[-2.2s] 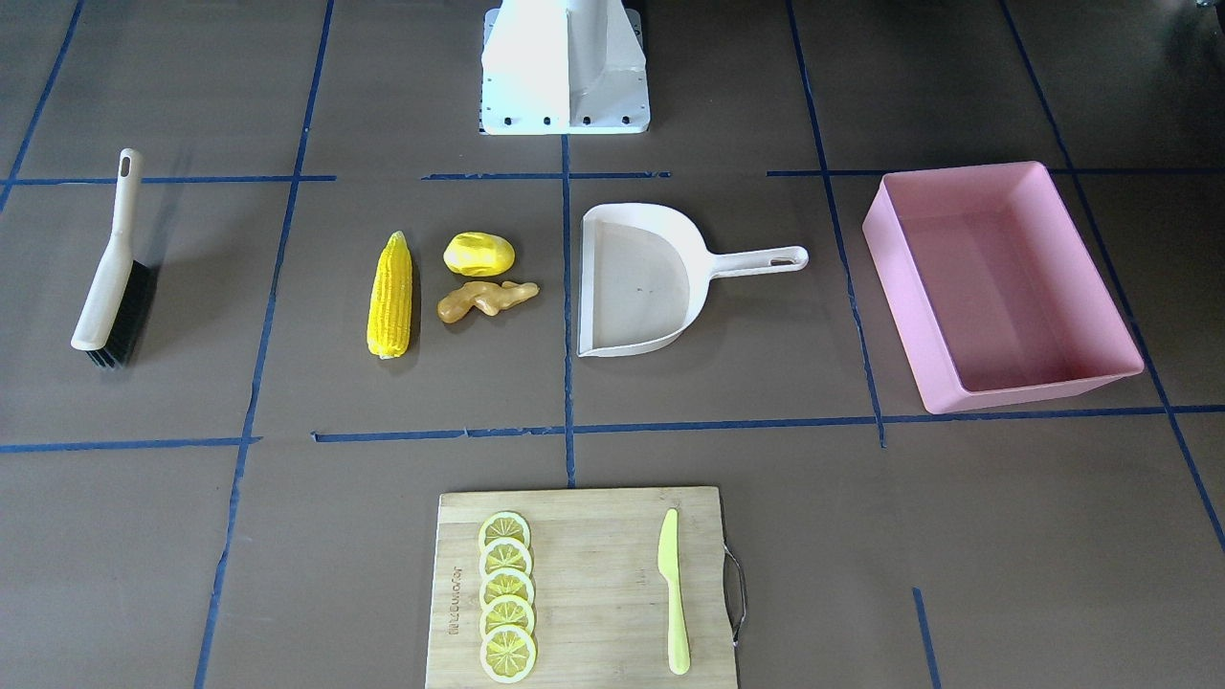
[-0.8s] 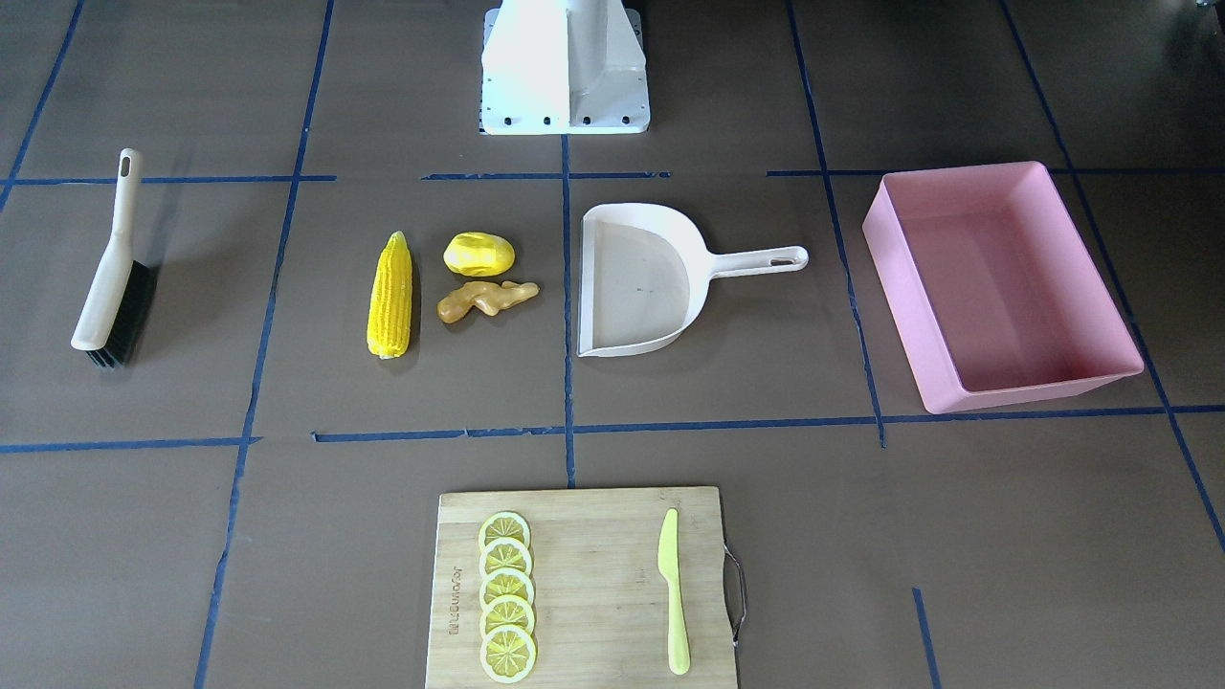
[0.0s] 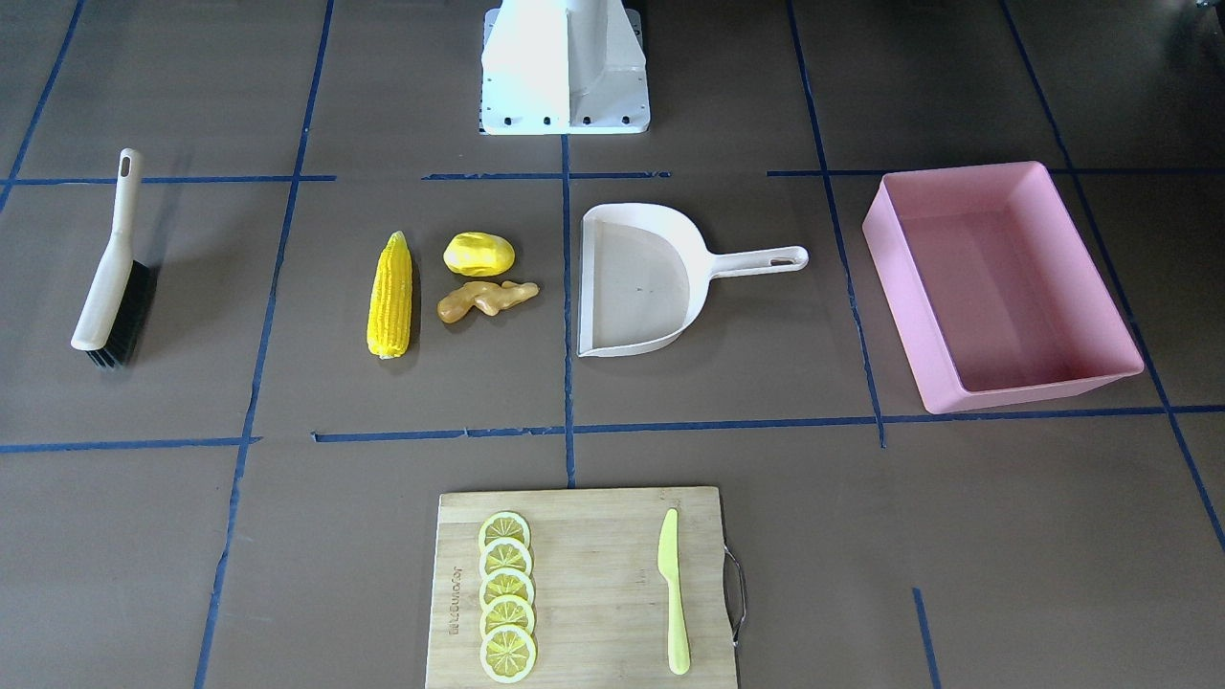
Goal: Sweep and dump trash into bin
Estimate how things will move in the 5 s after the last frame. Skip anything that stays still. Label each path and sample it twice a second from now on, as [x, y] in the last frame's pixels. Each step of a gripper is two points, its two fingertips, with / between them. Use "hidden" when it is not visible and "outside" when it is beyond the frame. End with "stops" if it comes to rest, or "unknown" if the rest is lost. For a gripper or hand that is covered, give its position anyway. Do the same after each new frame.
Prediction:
robot's left gripper: outside outside [1136, 357]/[1058, 318] [1026, 336]/[956, 286] [959, 325]/[896, 269] [929, 323]/[870, 266] [928, 325]/[869, 269] [928, 324]/[869, 268] [918, 325]/[860, 269] [909, 325]/[852, 269] [851, 313]/[811, 251]
robot's right gripper: outside outside outside outside [3, 275]/outside [100, 234]/[32, 231] [144, 226]/[79, 224] [165, 219]/[101, 218] [153, 222]/[118, 221] [143, 223]/[125, 222] [129, 227]/[111, 227]

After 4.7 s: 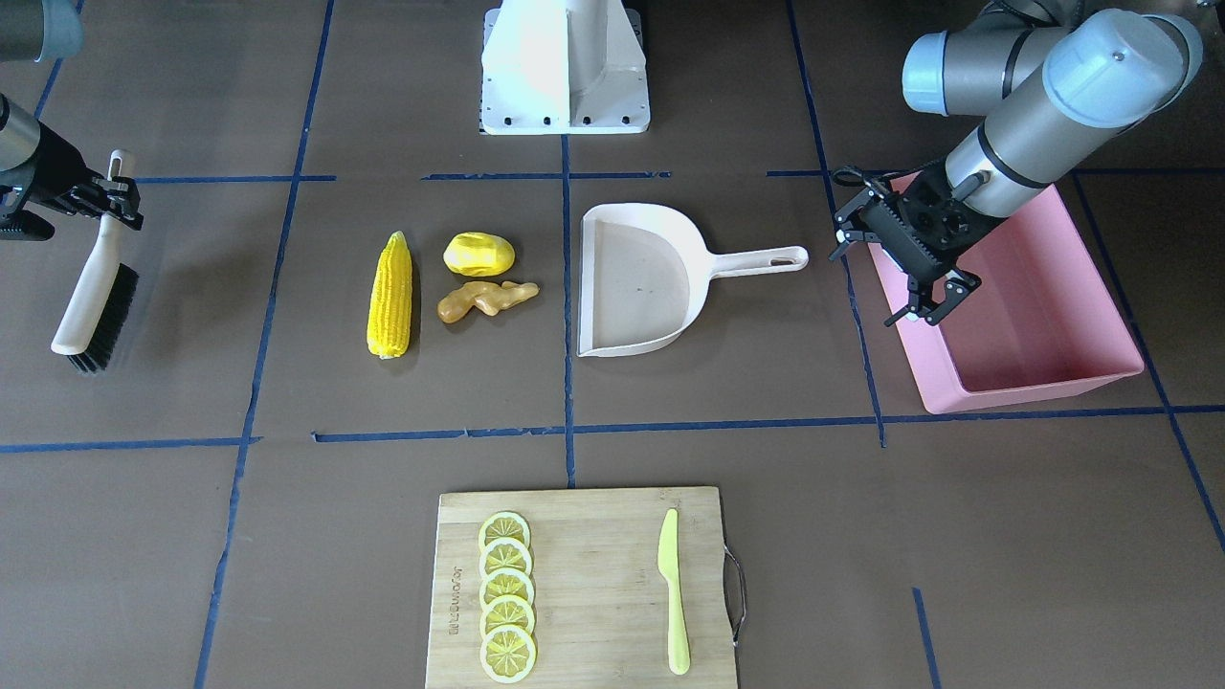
white hand brush with black bristles: [100, 281] [94, 287] [103, 288] [114, 290] [128, 288] [150, 283] [177, 283] [210, 278] [243, 274] [278, 268] [317, 258]
robot's left gripper: [887, 320]/[836, 261] [828, 305]/[799, 243] [762, 280]/[748, 221] [740, 278]/[729, 221] [752, 290]/[739, 235] [749, 287]/[738, 234] [759, 280]/[753, 257] [750, 276]/[745, 258] stops
robot's right gripper: [137, 225]/[119, 225] [133, 228]/[116, 228] [149, 237]/[132, 237] [155, 234]/[137, 233] [163, 229]/[146, 229] [183, 223]/[165, 223] [208, 224]/[190, 225] [230, 223]/[212, 224] [269, 219]/[250, 220] [290, 213]/[271, 214] [327, 198]/[308, 199]

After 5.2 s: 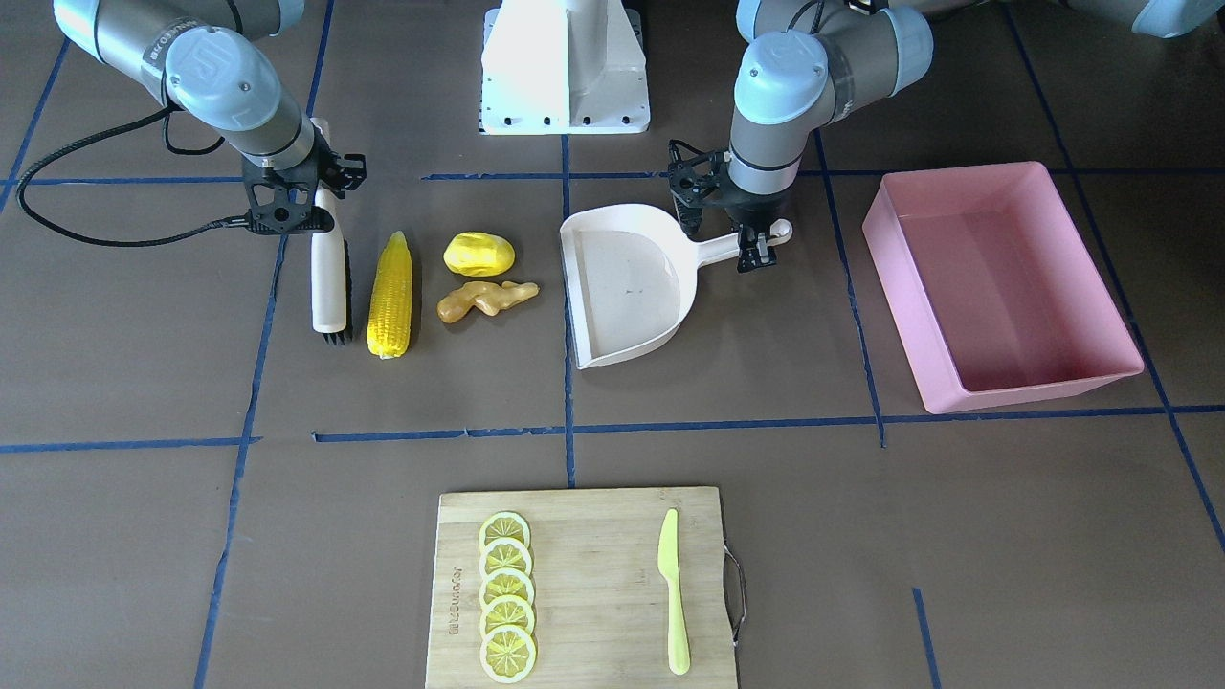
white hand brush with black bristles: [329, 255] [350, 268] [395, 266] [443, 262] [490, 258] [535, 255] [548, 254] [560, 253] [564, 252] [530, 249] [458, 251]
white dustpan: [641, 278] [640, 276] [637, 273] [634, 271] [631, 269] [628, 268] [624, 268] [620, 268] [613, 268] stops
yellow corn cob: [390, 299] [392, 299] [432, 293] [477, 287] [521, 281] [564, 276] [578, 277] [591, 278] [597, 279] [578, 275] [581, 273]
yellow lemon-like potato: [478, 255] [478, 255] [500, 249] [524, 243] [554, 236] [587, 228] [593, 229] [599, 230] [599, 232] [582, 233] [585, 229]
tan ginger root: [486, 299] [486, 299] [513, 291] [543, 282] [586, 273] [635, 262] [638, 264] [641, 266] [640, 269] [625, 273] [634, 270]
robot's left gripper: [746, 270]/[741, 252] [744, 269]/[739, 251] [743, 268]/[739, 250] [739, 266]/[735, 248] [734, 264]/[730, 247] [733, 265]/[729, 248] [728, 266]/[724, 249] [725, 266]/[721, 249] [720, 268]/[716, 251] [703, 276]/[699, 259] [695, 268]/[691, 251]
robot's right gripper: [339, 195]/[320, 195] [358, 205]/[338, 206] [403, 215]/[385, 215] [454, 207]/[435, 208] [488, 194]/[470, 194] [535, 195]/[518, 196] [559, 196]/[541, 197] [579, 192]/[561, 194] [575, 200]/[556, 201] [545, 195]/[525, 196] [483, 200]/[462, 201]

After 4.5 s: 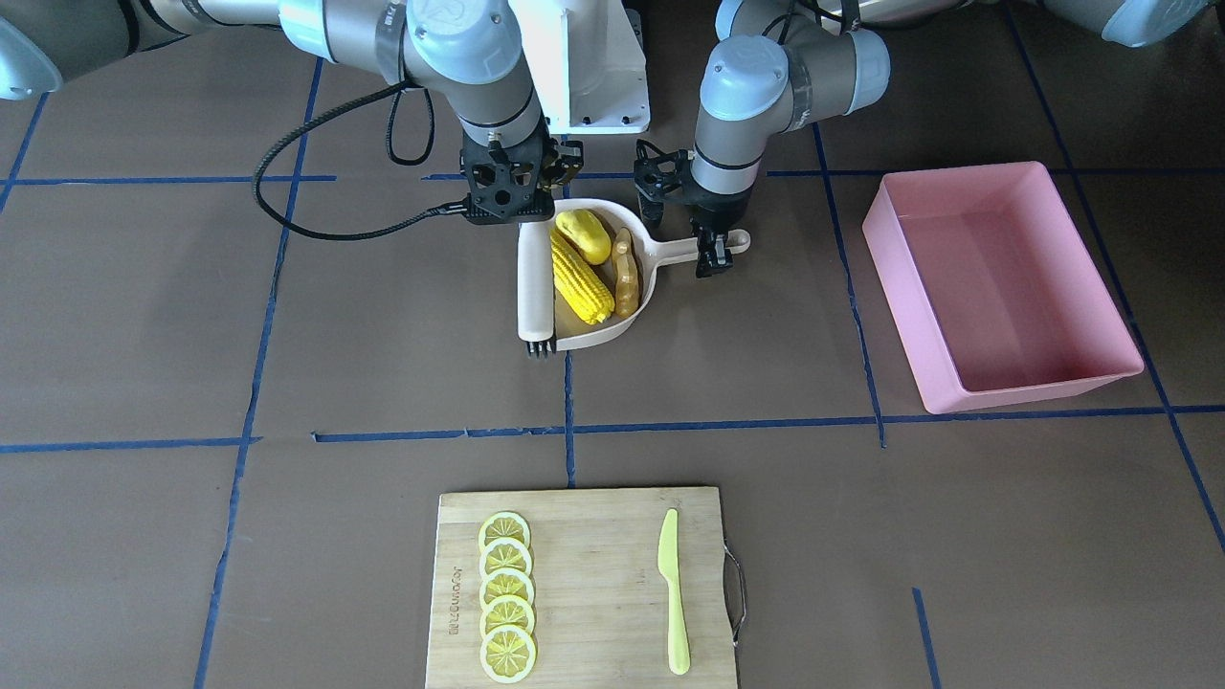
white hand brush with black bristles: [536, 249] [464, 251] [392, 253] [332, 254] [284, 253] [256, 253] [245, 253] [231, 252] [155, 233] [120, 225] [107, 224]
white dustpan: [599, 270] [604, 269] [608, 268] [665, 271] [775, 277] [892, 267] [1015, 243] [1134, 220] [1167, 230] [1184, 237] [1192, 243]
yellow corn cob: [578, 276] [581, 273] [584, 271] [643, 274] [760, 283] [882, 274] [1008, 251] [1131, 228] [1164, 238] [1168, 246] [1157, 252]
yellow lemon-like potato: [582, 234] [585, 229] [588, 224] [639, 223] [738, 226] [849, 216] [969, 195] [1087, 175] [1132, 190] [1152, 201] [1156, 210]
tan ginger root: [624, 274] [633, 270] [642, 266] [702, 261] [813, 254] [931, 238] [1056, 214] [1177, 192] [1211, 196] [1222, 200] [1221, 204]
robot's left gripper: [704, 276]/[700, 259] [696, 270]/[692, 252] [703, 258]/[697, 240] [758, 260]/[748, 240] [868, 247]/[851, 227] [991, 217]/[970, 199] [1121, 190]/[1097, 174] [1223, 166]/[1200, 150] outside outside outside
robot's right gripper: [548, 195]/[528, 197] [492, 199]/[472, 201] [403, 192]/[382, 192] [383, 187]/[361, 187] [337, 186]/[315, 186] [288, 182]/[265, 182] [285, 183]/[262, 182] [271, 184]/[248, 183] [184, 168]/[162, 168] [144, 161]/[123, 160] [139, 162]/[117, 162]

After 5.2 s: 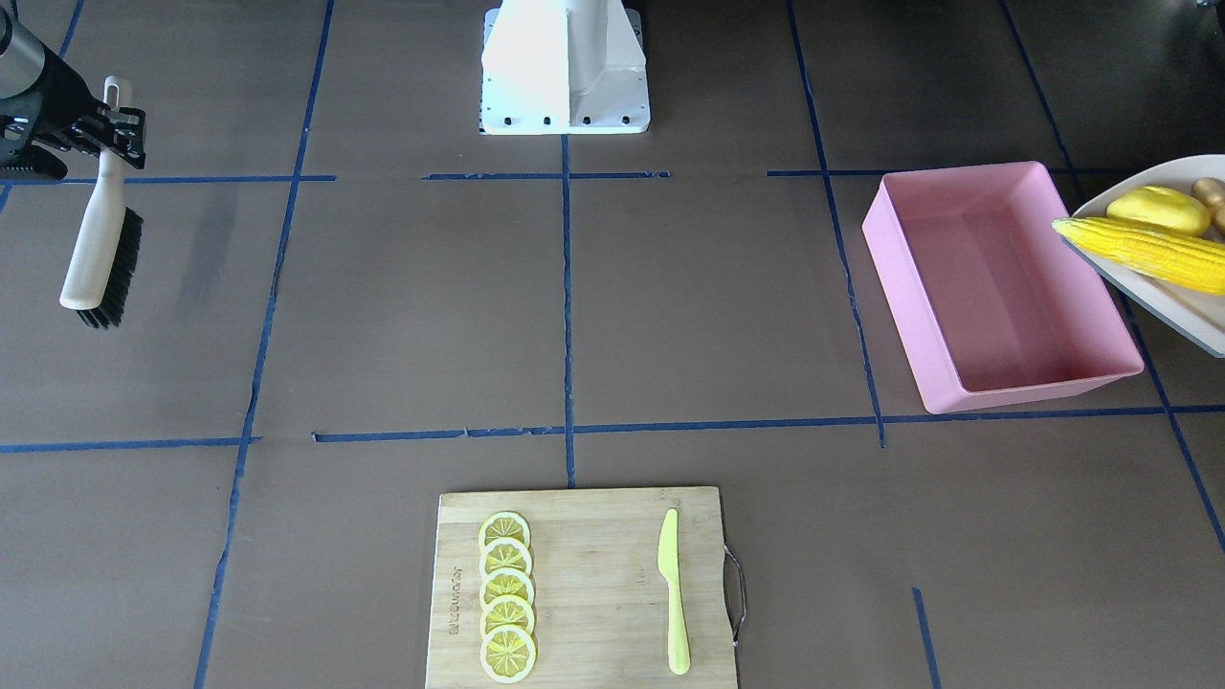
white hand brush with black bristles: [103, 224] [108, 224] [110, 229] [108, 246] [105, 262] [108, 274] [124, 275] stops
white dustpan: [1194, 245] [1183, 227] [1174, 215] [1171, 219] [1168, 222] [1165, 224] [1161, 225] [1116, 237] [979, 243] [822, 246] [723, 251]
yellow corn cob: [1154, 255] [1029, 297] [946, 325] stops
yellow lemon-like potato: [1158, 212] [1034, 222] [952, 228] stops
tan ginger root: [1221, 205] [1085, 260] [993, 297] stops
robot's left gripper: outside outside outside outside outside outside outside outside [1132, 195]/[1109, 179] [951, 220]/[939, 202] [827, 247]/[822, 228]
robot's right gripper: [138, 163]/[117, 162] [139, 162]/[119, 161] [142, 165]/[121, 164] [140, 182]/[120, 182] [133, 209]/[114, 208] [131, 219]/[112, 219] [144, 221]/[99, 220] [122, 223]/[52, 222] [53, 251]/outside [17, 269]/outside [2, 277]/outside

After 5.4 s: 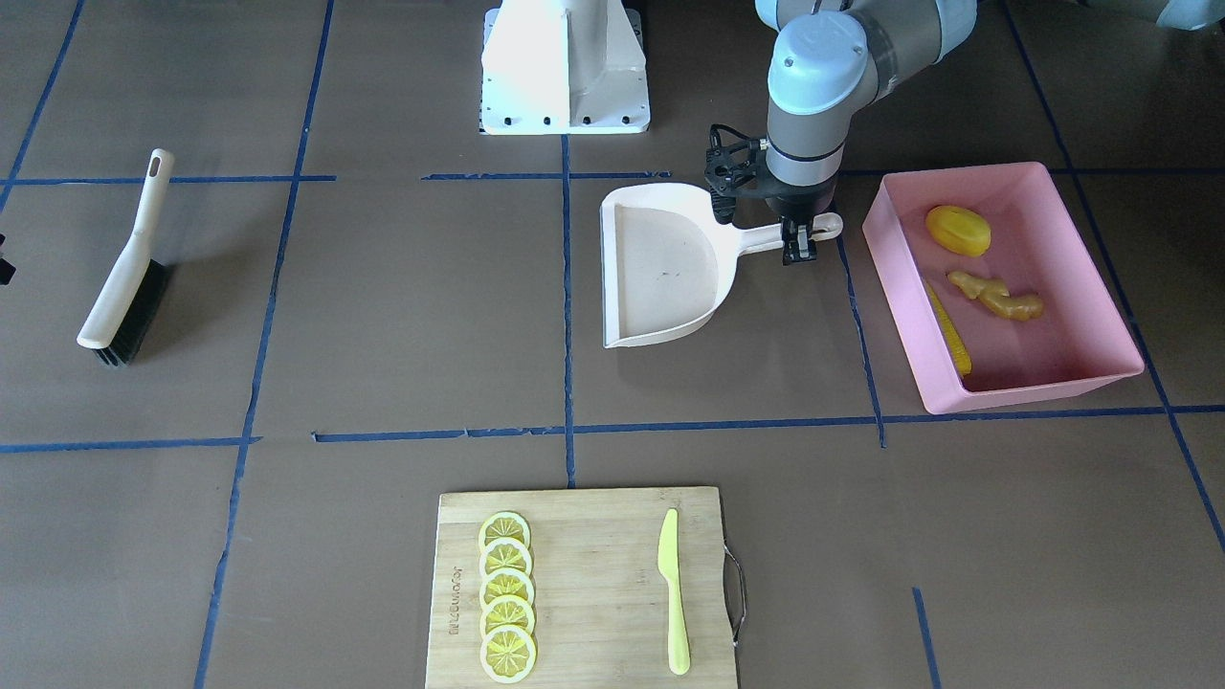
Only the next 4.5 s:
white dustpan: [681, 258] [674, 271] [666, 283] stops
robot's left gripper: [792, 262]/[789, 243] [775, 280]/[772, 262] [762, 301]/[753, 252] [779, 296]/[761, 241] [828, 271]/[772, 225] [1024, 271]/[941, 246] outside/[1200, 256] outside outside outside
robot's right gripper: [2, 280]/outside [2, 280]/outside [3, 280]/outside [3, 281]/outside [4, 286]/outside [8, 292]/outside outside outside outside outside

